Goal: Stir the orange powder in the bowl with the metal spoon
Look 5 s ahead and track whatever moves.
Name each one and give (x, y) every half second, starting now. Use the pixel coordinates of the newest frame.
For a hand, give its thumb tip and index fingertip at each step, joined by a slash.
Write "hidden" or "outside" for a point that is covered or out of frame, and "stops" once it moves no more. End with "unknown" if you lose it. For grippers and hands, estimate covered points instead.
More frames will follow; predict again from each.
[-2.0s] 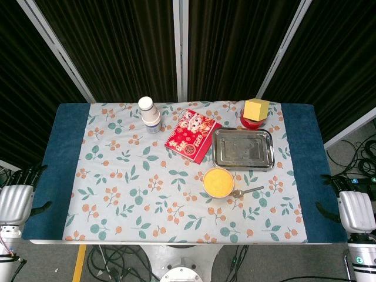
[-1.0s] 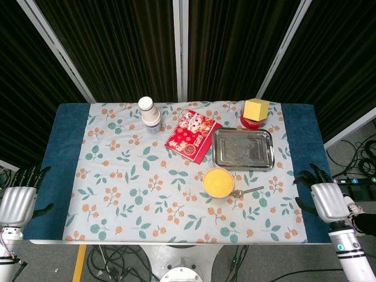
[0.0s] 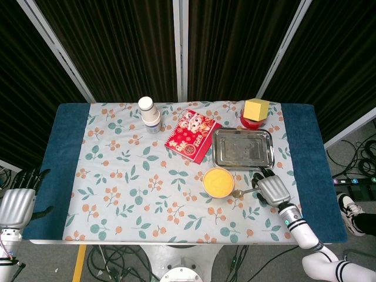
metal spoon: (247, 192) (247, 192) (249, 191) (244, 178) (226, 178) stops
right robot hand: (257, 194)/(253, 187) (254, 194)/(250, 188) (253, 191)/(250, 186) (248, 177)/(245, 173) (232, 178)/(226, 169) (230, 181)/(222, 167) (234, 177)/(227, 168) (232, 179)/(226, 171) (229, 178)/(225, 172) stops

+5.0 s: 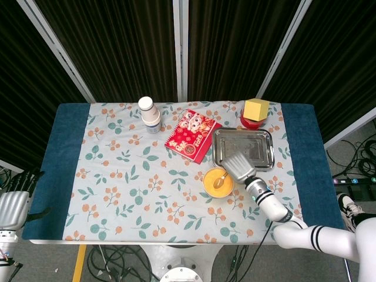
metal spoon: (224, 177) (226, 173) (220, 176) (217, 178) (223, 175) (219, 178) (221, 175) (220, 175) (217, 178) stops
right robot hand: (229, 175)/(224, 169) (229, 173)/(226, 167) (224, 173)/(221, 166) (221, 177)/(216, 171) (227, 173)/(223, 167) (222, 177)/(216, 170) (225, 174)/(218, 167) (225, 172)/(218, 166) (221, 175)/(214, 169) stops

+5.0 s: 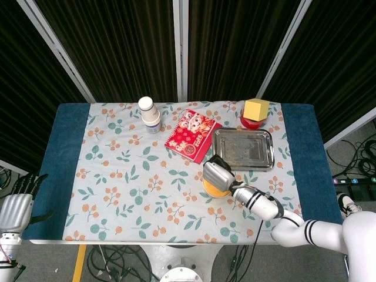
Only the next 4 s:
metal spoon: (217, 178) (213, 180) (219, 179) (220, 177) (226, 169) (241, 152) (246, 153) stops
right robot hand: (222, 175)/(216, 167) (217, 177)/(214, 171) (225, 175)/(221, 169) (226, 174)/(222, 167) (230, 167)/(227, 161) (247, 153)/(244, 147) (252, 159)/(248, 145) (264, 160)/(262, 142) (294, 177)/(292, 151)

